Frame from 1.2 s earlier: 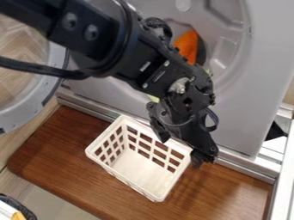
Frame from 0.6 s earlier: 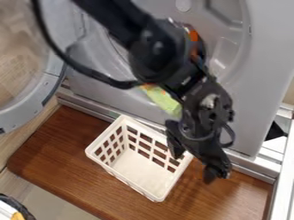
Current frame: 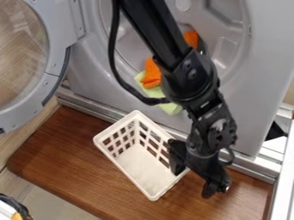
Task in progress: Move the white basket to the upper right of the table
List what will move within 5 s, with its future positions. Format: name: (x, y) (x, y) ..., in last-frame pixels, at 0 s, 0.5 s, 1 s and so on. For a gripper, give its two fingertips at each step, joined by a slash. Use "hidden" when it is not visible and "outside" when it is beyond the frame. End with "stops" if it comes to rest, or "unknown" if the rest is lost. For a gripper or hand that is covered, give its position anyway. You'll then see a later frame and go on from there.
white plastic basket: (143, 155) (144, 158) (143, 164) (135, 171) (137, 173) (176, 167) (200, 170) (216, 177) (219, 179) stops
black robot gripper: (176, 174)/(205, 197) (174, 182)/(195, 197) (176, 187)/(186, 195) (171, 191)/(181, 197) (175, 184)/(186, 191) (215, 175)/(226, 181) (238, 180)/(253, 188) (251, 188)/(271, 199) (248, 190)/(279, 209) (256, 191)/(291, 214) (244, 172)/(286, 194)

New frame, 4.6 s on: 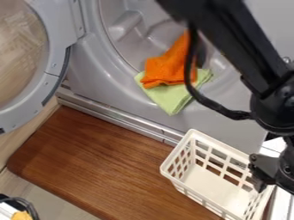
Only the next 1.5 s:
black robot gripper: (260, 191)/(292, 214) (240, 168)/(283, 189) (229, 153)/(277, 174) (231, 153)/(278, 174)

